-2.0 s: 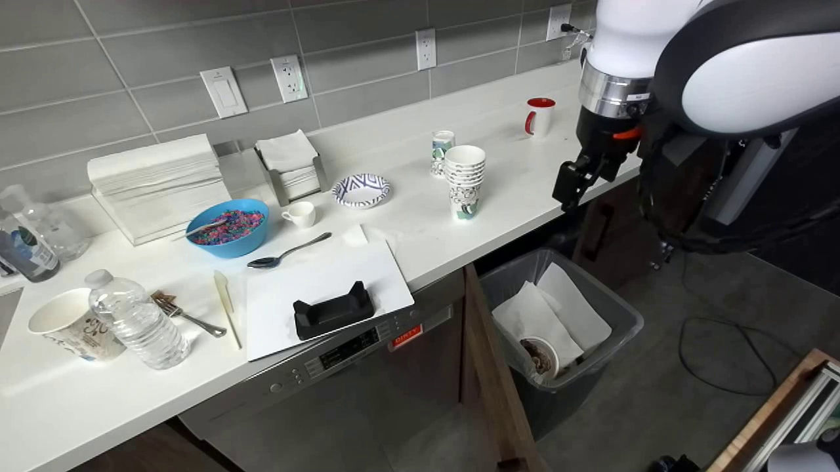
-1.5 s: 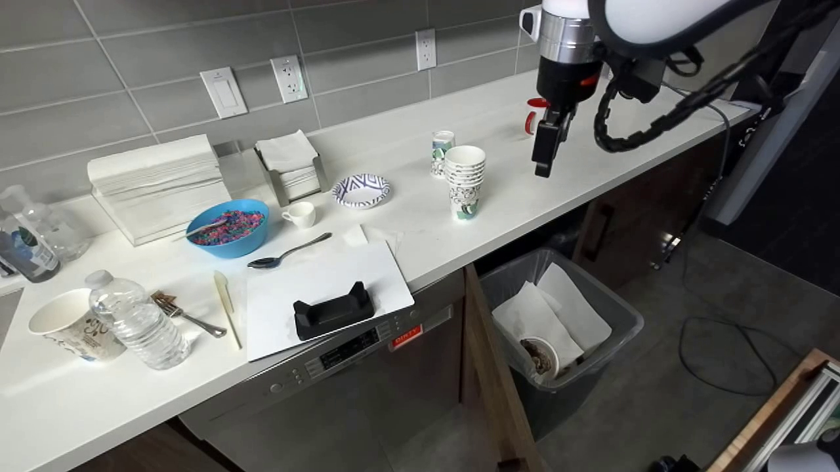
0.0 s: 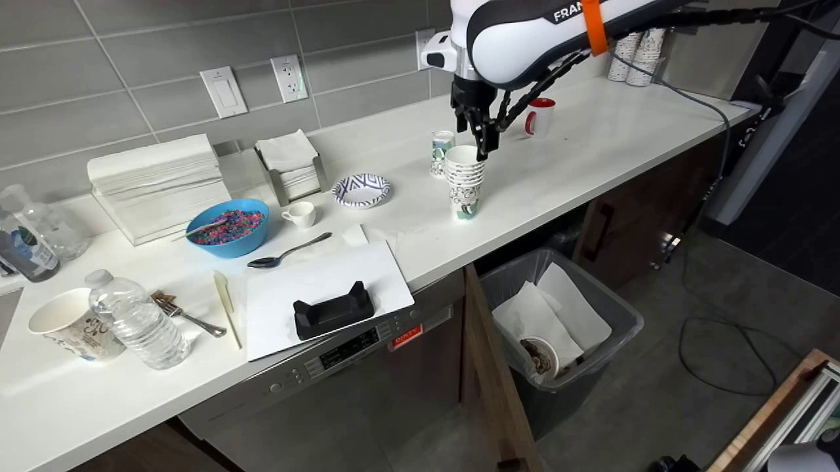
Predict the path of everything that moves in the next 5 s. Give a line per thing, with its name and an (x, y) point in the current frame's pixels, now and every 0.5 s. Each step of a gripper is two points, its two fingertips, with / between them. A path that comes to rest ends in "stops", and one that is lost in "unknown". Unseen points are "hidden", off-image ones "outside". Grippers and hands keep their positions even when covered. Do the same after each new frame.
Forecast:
gripper: (463, 130)/(482, 157) (462, 139)/(482, 164) (464, 148)/(481, 170) (470, 158)/(476, 166) stops

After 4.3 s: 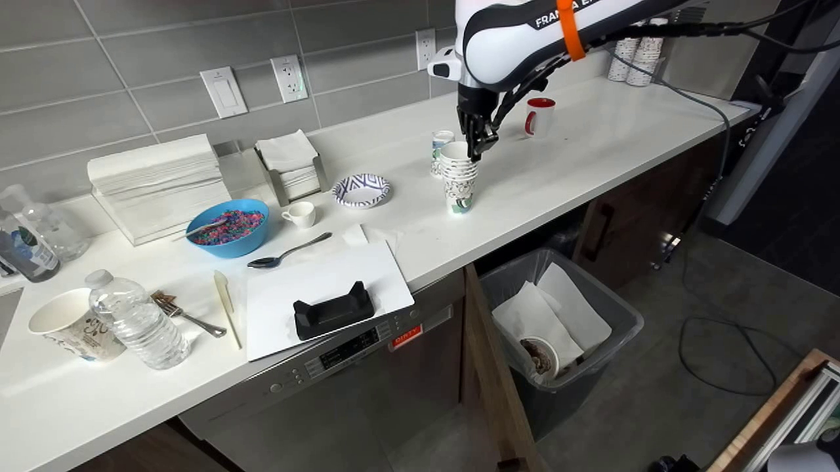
patterned paper cup: (458, 168) (459, 167) (461, 167) (461, 158) (465, 132) (492, 103) (519, 99) (543, 134) (545, 162) (539, 180) (539, 185)
gripper: (473, 155)/(476, 159) (468, 151)/(477, 162) (471, 156)/(471, 157) (471, 145)/(472, 146) (475, 119)/(476, 120) (492, 75)/(493, 76) (541, 78)/(541, 79) (558, 119)/(558, 120) (546, 154)/(546, 155) (542, 166)/(542, 168) (536, 149)/(535, 168)

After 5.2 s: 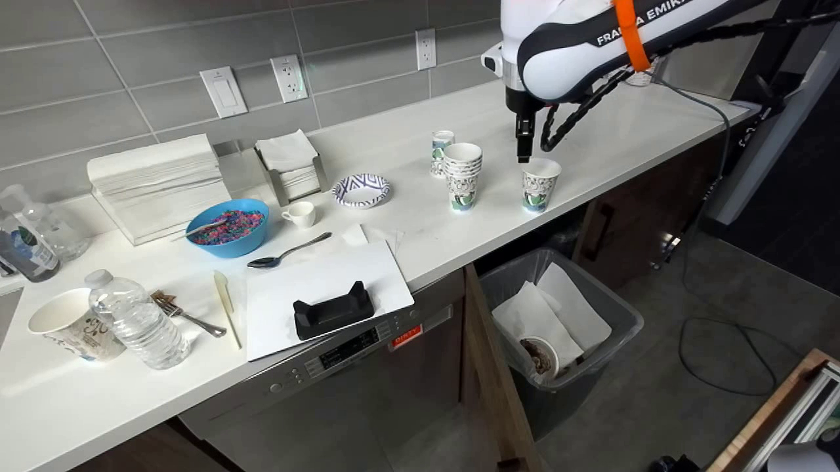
patterned paper cup: (462, 170) (462, 170) (462, 170) (462, 170) (462, 170) (462, 170) (465, 168) (463, 167) (455, 153) (465, 138) (472, 129)
patterned paper cup: (462, 176) (462, 176) (462, 176) (462, 176) (462, 176) (462, 176) (465, 173) (463, 174) (455, 161) (466, 145) (474, 135)
stack of patterned paper cups: (462, 182) (462, 182) (462, 182) (462, 182) (462, 182) (462, 182) (463, 180) (463, 180) (455, 168) (467, 152) (475, 142)
gripper: (523, 133)/(524, 159) (495, 120)/(507, 149) (482, 132)/(503, 155) (474, 142)/(494, 161) (472, 146)/(489, 161) (473, 151)/(485, 162) (477, 158)/(479, 159) (474, 154)/(475, 155) (468, 139)/(469, 140) (471, 127)/(472, 128) (481, 111)/(482, 113)

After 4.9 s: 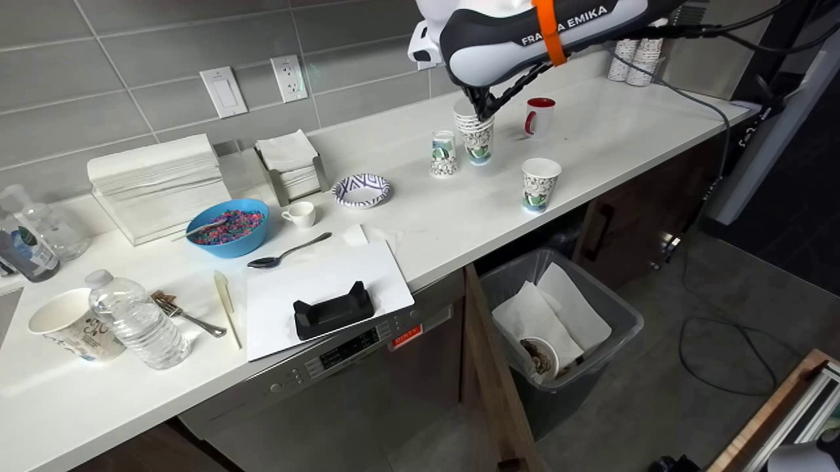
patterned paper cup: (474, 125) (465, 151) (468, 165) (471, 168) (474, 174) (475, 174) (476, 174) (476, 174) (476, 170) (476, 152) (483, 135)
patterned paper cup: (475, 131) (466, 158) (468, 173) (471, 175) (475, 181) (476, 181) (476, 181) (476, 181) (476, 177) (476, 159) (484, 152)
stack of patterned paper cups: (476, 138) (468, 165) (469, 180) (472, 182) (475, 187) (476, 187) (476, 187) (476, 187) (476, 183) (476, 166) (484, 160)
gripper: (482, 111)/(483, 112) (476, 135)/(477, 136) (476, 148)/(477, 149) (480, 152)/(480, 153) (482, 158)/(483, 159) (474, 148)/(474, 149) (481, 156)/(482, 157) (484, 162)/(485, 164) (485, 160)/(485, 161) (481, 131)/(481, 133) (497, 120)/(497, 121)

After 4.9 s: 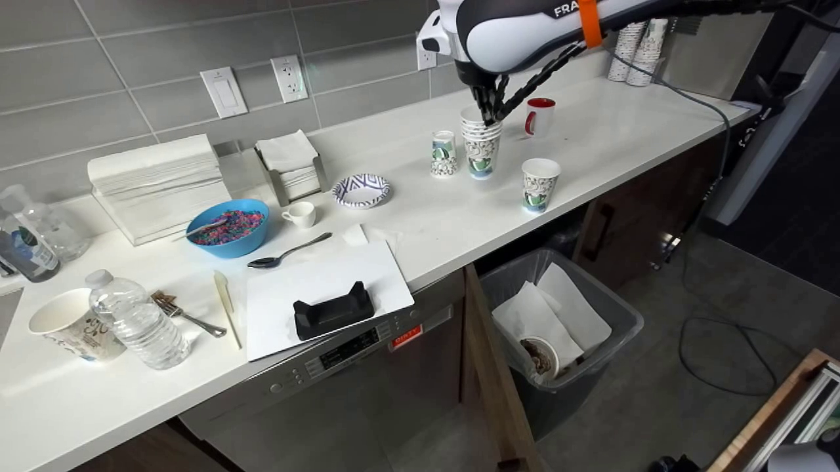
patterned paper cup: (480, 135) (490, 136) (490, 135) (517, 96) (540, 84) (555, 113) (569, 143) (572, 157) (573, 163) (570, 215) (567, 275)
patterned paper cup: (482, 143) (488, 174) stops
stack of patterned paper cups: (482, 151) (488, 182) stops
gripper: (490, 119)/(491, 120) (499, 123)/(500, 124) (499, 119)/(499, 120) (511, 71)/(512, 72) (569, 58)/(569, 60) (593, 91)/(593, 93) (580, 131)/(580, 132) (578, 149)/(578, 150) (579, 154)/(579, 155) (577, 151)/(577, 160) (574, 128)/(572, 154)

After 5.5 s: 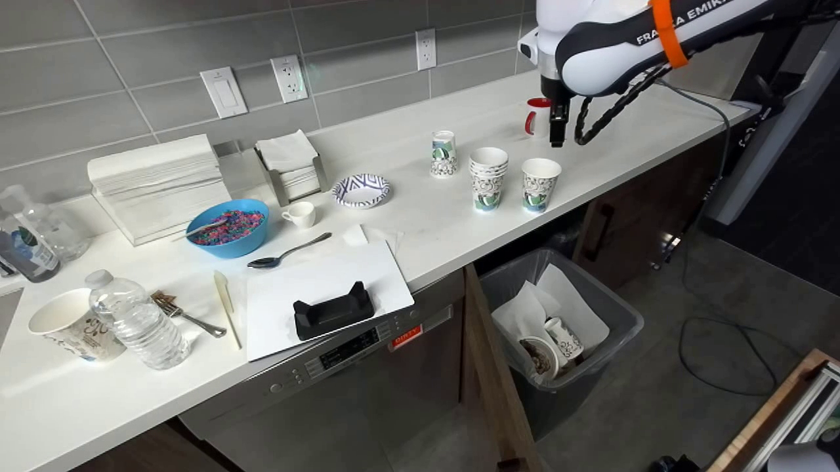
patterned paper cup: (488, 174) (488, 174) (488, 174) (487, 174) (483, 172) (480, 170) (474, 159) (467, 145) (463, 135) (466, 114) (476, 88)
stack of patterned paper cups: (488, 182) (488, 182) (488, 182) (487, 182) (484, 180) (480, 178) (474, 168) (469, 160) (466, 169) stops
gripper: (560, 112)/(558, 144) (536, 104)/(539, 136) (515, 120)/(528, 148) (495, 136)/(513, 159) (487, 149)/(500, 164) (488, 156)/(490, 158) (484, 148)/(485, 149) (480, 129)/(481, 130) (474, 120)/(475, 121) (472, 106)/(473, 107) (507, 62)/(508, 64)

